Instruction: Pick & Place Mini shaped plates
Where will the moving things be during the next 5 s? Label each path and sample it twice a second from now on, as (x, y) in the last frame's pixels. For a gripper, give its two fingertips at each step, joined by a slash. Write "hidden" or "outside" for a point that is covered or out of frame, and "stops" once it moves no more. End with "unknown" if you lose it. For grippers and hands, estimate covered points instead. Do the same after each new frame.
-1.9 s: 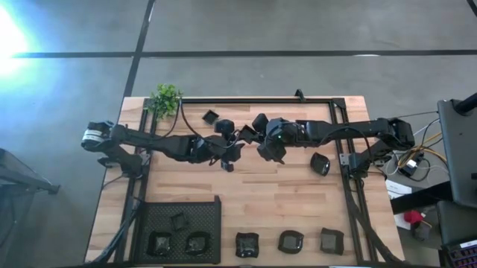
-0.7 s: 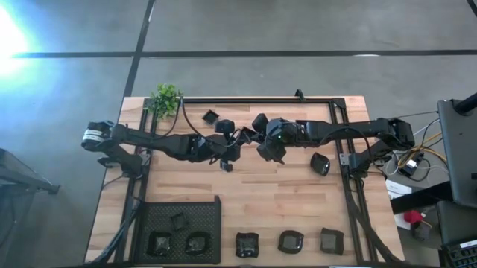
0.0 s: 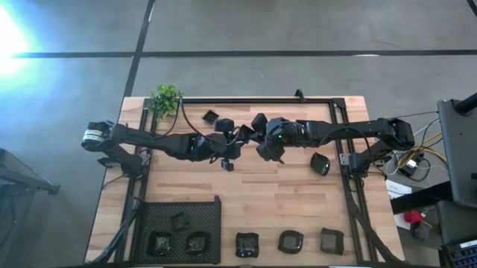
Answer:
small black square dish: (245, 134) (244, 135) (234, 136) (218, 137) (197, 164) (185, 200) (180, 220) stops
robot's left gripper: (243, 139)/(243, 142) (243, 141)/(243, 141) (242, 141)/(242, 141) (225, 141)/(225, 141) (202, 166)/(202, 166) (185, 206)/(185, 206) (177, 225)/(177, 225) (173, 228)/(173, 228) (174, 226)/(174, 227) (176, 225)/(174, 227) (179, 218)/(177, 220)
robot's right gripper: (250, 138)/(250, 138) (250, 138)/(250, 138) (250, 138)/(249, 136) (252, 139)/(251, 136) (256, 135)/(256, 132) (259, 134)/(258, 130) (257, 139)/(256, 136) stops

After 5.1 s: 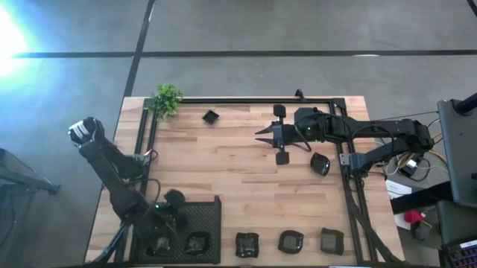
robot's left gripper: (183, 213)/(181, 215) (189, 186)/(190, 190) (187, 175)/(187, 178) (186, 172)/(187, 175) (186, 173)/(187, 176) (187, 175)/(188, 178) stops
robot's right gripper: (256, 138)/(256, 135) (256, 139)/(256, 135) (270, 166)/(268, 163) (273, 189)/(271, 186) (268, 206)/(267, 203) (258, 225)/(256, 222) (251, 234)/(249, 231) stops

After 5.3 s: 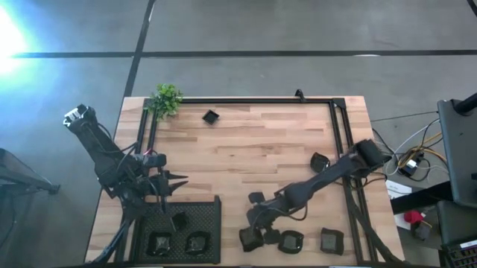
black wavy square dish: (251, 239) (249, 194) (232, 152) (229, 146) (227, 145) (223, 143) (223, 142) (222, 140) (222, 139) (221, 140) (211, 154)
robot's left gripper: (187, 177)/(188, 180) (189, 177)/(189, 180) (196, 168)/(196, 172) (200, 151)/(202, 155) (201, 151)/(203, 154) (208, 144)/(212, 149) (209, 141)/(213, 146) (210, 139)/(214, 143) (211, 137)/(211, 137) (211, 135)/(211, 135) (205, 143)/(205, 143)
robot's right gripper: (251, 226)/(251, 226) (253, 182)/(253, 182) (240, 142)/(240, 142) (237, 137)/(237, 137) (236, 135)/(236, 135) (232, 135)/(232, 135) (231, 134)/(231, 134) (231, 133)/(231, 133) (231, 133)/(231, 133) (230, 138)/(231, 132) (232, 148)/(234, 139)

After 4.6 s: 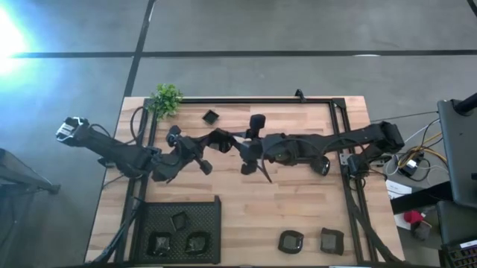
black wavy square dish: (221, 140) (209, 158) (185, 198) (166, 230) (158, 242) stops
robot's left gripper: (211, 135)/(211, 135) (202, 149)/(202, 149) (180, 190)/(180, 190) (167, 218)/(167, 218) (162, 233)/(162, 233) (162, 233)/(162, 233) (162, 233)/(162, 234) (161, 233)/(160, 236) (164, 230)/(163, 234) (185, 205)/(184, 209) (191, 169)/(192, 172)
robot's right gripper: (230, 140)/(231, 134) (234, 148)/(235, 140) (240, 152)/(241, 144) (241, 154)/(242, 146) (241, 154)/(242, 146) (241, 153)/(242, 146) (241, 153)/(242, 146) (241, 152)/(242, 147) (242, 153)/(243, 148) (258, 151)/(259, 151) (278, 153)/(278, 153)

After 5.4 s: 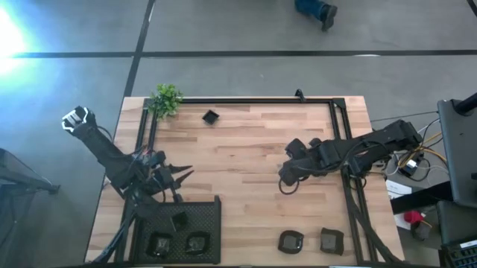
black rounded glossy dish: (320, 164) (320, 164) (320, 164) (320, 164) (320, 164) (321, 165) (315, 160) (296, 150) (274, 140) (254, 137) (242, 138)
robot's left gripper: (191, 167)/(193, 170) (193, 167)/(194, 171) (190, 160)/(192, 164) (190, 160)/(192, 164) (189, 160)/(191, 163) (189, 160)/(191, 163) (189, 160)/(192, 163) (191, 163)/(193, 167) (190, 161)/(192, 165) (194, 159)/(196, 163) (216, 153)/(217, 157)
robot's right gripper: (292, 160)/(292, 160) (292, 158)/(294, 157) (305, 160)/(310, 158) (310, 169)/(315, 167) (309, 171)/(314, 169) (314, 171)/(314, 171) (304, 169)/(304, 169) (287, 159)/(287, 159) (276, 148)/(276, 148) (258, 147)/(258, 147) (247, 148)/(247, 148)

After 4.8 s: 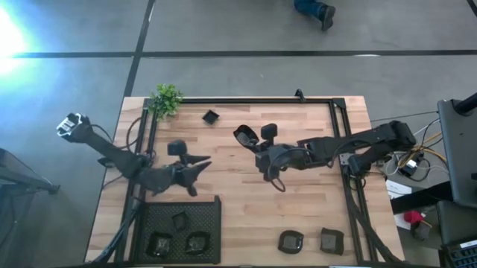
black rounded glossy dish: (246, 137) (236, 138) (233, 138) (233, 138) (233, 138) (233, 139) (233, 139) (231, 141) (219, 154) (203, 184) (197, 223)
robot's left gripper: (209, 157)/(210, 161) (225, 153)/(225, 157) (229, 147)/(229, 150) (229, 145)/(229, 148) (228, 145)/(228, 148) (227, 143)/(227, 146) (227, 148)/(227, 148) (227, 149)/(227, 149) (217, 161)/(217, 161) (200, 192)/(200, 192) (188, 228)/(188, 228)
robot's right gripper: (251, 148)/(251, 148) (241, 149)/(241, 149) (240, 149)/(240, 149) (240, 149)/(240, 149) (240, 149)/(240, 149) (240, 149)/(240, 149) (240, 149)/(240, 149) (240, 151)/(239, 148) (245, 164)/(243, 158) (253, 165)/(253, 158) (254, 163)/(254, 157)

